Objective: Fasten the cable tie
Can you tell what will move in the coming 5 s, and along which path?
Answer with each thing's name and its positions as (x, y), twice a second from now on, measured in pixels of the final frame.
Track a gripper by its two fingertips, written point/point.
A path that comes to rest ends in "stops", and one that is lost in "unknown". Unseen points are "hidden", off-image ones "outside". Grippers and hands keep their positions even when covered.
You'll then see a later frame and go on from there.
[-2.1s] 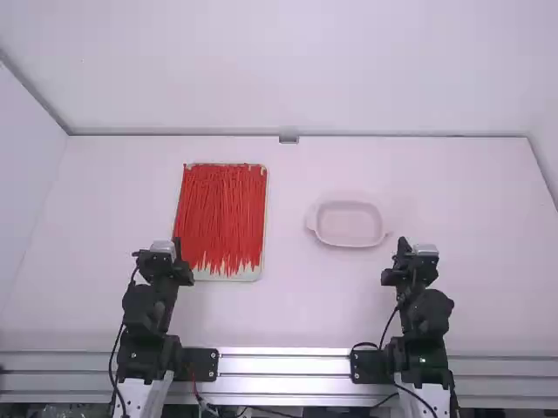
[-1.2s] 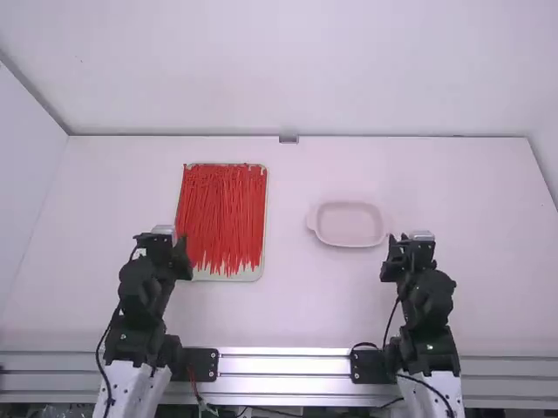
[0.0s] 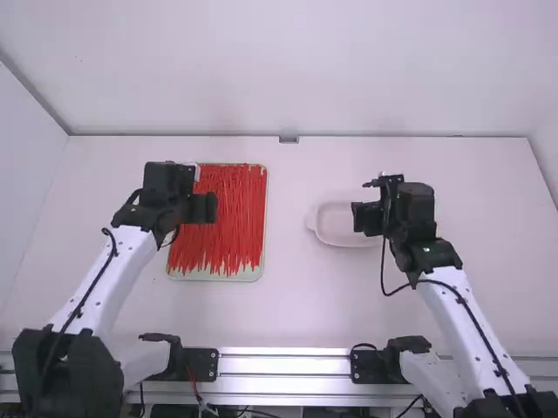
robot's left gripper: (185, 202)/(217, 203) (188, 199)/(223, 200) (186, 185)/(222, 186) (187, 166)/(223, 167) (177, 162)/(212, 160) (178, 175)/(210, 171) (186, 180)/(209, 178) (192, 177)/(204, 176) (193, 175)/(203, 174) (196, 180)/(203, 179) (197, 180)/(201, 180)
robot's right gripper: (351, 205)/(385, 198) (326, 213)/(362, 200) (331, 208)/(369, 198) stops

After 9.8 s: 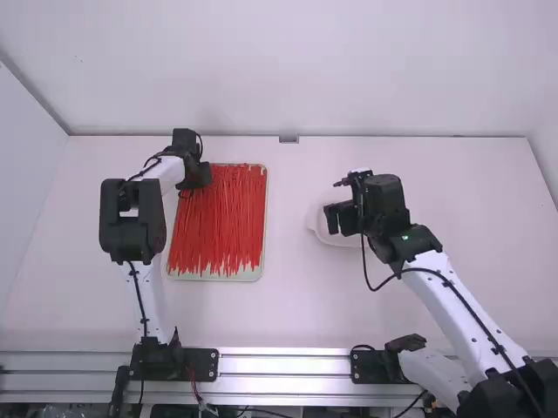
red cable tie: (188, 219) (189, 218) (187, 207) (185, 197) (204, 194) (247, 195) (270, 197) (278, 198) (279, 199) (299, 195) (312, 191)
robot's left gripper: (200, 180)/(202, 180) (201, 178)/(202, 178) (181, 135)/(182, 135) (176, 140)/(178, 140) (206, 147)/(207, 148) (248, 146)/(249, 146) (272, 145)/(273, 146) (280, 146)/(281, 146) (281, 146)/(282, 147) (265, 141)/(281, 151) (262, 120)/(277, 152)
robot's right gripper: (325, 208)/(362, 198) (326, 208)/(362, 198) (321, 206)/(356, 194) (305, 207)/(337, 189) (291, 192)/(319, 171) (266, 192)/(288, 169) (260, 192)/(284, 170) (269, 184)/(282, 172) (276, 178)/(276, 178) (294, 174)/(294, 174) (310, 174)/(310, 174)

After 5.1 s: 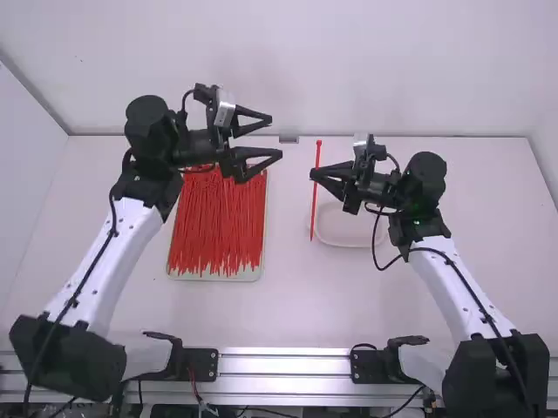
red cable tie: (315, 190) (312, 188) (311, 186) (310, 186) (304, 195) (295, 191) (290, 189) (287, 192) (284, 197) (280, 203) (276, 202)
robot's left gripper: (270, 120)/(280, 153) (304, 132)/(295, 163) (318, 143)/(312, 161) (317, 150)/(316, 153) (315, 158)/(315, 158) (299, 154)/(299, 154) (292, 151)/(292, 151) (290, 150)/(290, 150) (286, 153)/(286, 153) (284, 155)/(284, 155) (276, 157)/(276, 157)
robot's right gripper: (311, 173)/(311, 173) (309, 175)/(309, 175) (309, 172)/(309, 172) (306, 173)/(306, 173) (301, 194)/(309, 159) (299, 213)/(307, 180) (292, 219)/(304, 185) (293, 225)/(308, 191) (296, 232)/(305, 192) (302, 236)/(304, 197) (302, 239)/(297, 206)

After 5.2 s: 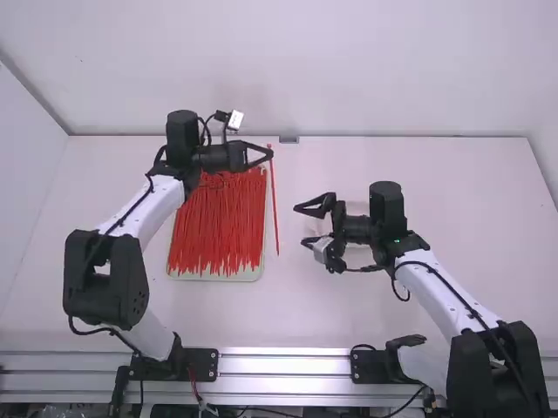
red cable tie: (274, 199) (266, 190) (259, 191) (261, 199) (264, 202) (273, 212) (277, 210) (278, 207) (281, 210) stops
robot's left gripper: (272, 153)/(272, 153) (258, 145)/(258, 145) (248, 147)/(248, 147) (254, 157)/(254, 157) (260, 154)/(260, 154) (265, 161)/(265, 161) (281, 156)/(281, 156) (273, 152)/(273, 152) (280, 156)/(280, 156) stops
robot's right gripper: (302, 240)/(295, 209) (299, 243)/(292, 213) (297, 243)/(290, 213) (297, 243)/(290, 213) (296, 245)/(288, 217) (289, 244)/(281, 225) (282, 245)/(277, 235) (285, 248)/(282, 239) (284, 247)/(282, 241) stops

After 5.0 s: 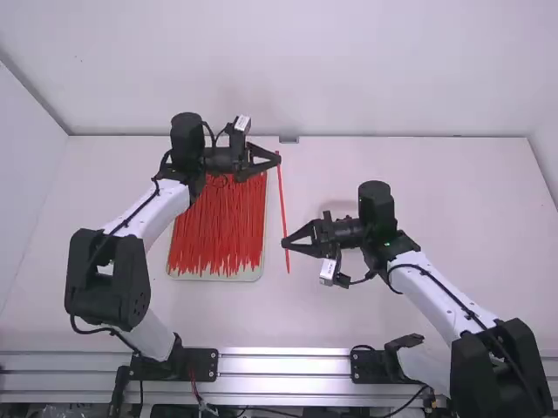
red cable tie: (282, 212) (282, 210) (282, 209) (284, 203) (285, 196) (283, 196) (284, 198) stops
robot's left gripper: (281, 159)/(281, 159) (280, 165)/(280, 165) (280, 171)/(280, 171) (280, 177)/(280, 177) (283, 174)/(283, 174) (286, 174)/(286, 174) (287, 178)/(287, 178) (291, 182)/(291, 182) stops
robot's right gripper: (283, 244)/(283, 244) (282, 237)/(282, 237) (281, 224)/(281, 224) (281, 222)/(281, 222) (282, 204)/(282, 204) (278, 209)/(278, 209) (279, 210)/(279, 210) (279, 208)/(279, 208) (282, 207)/(282, 207) (282, 207)/(282, 207) (282, 200)/(282, 200)

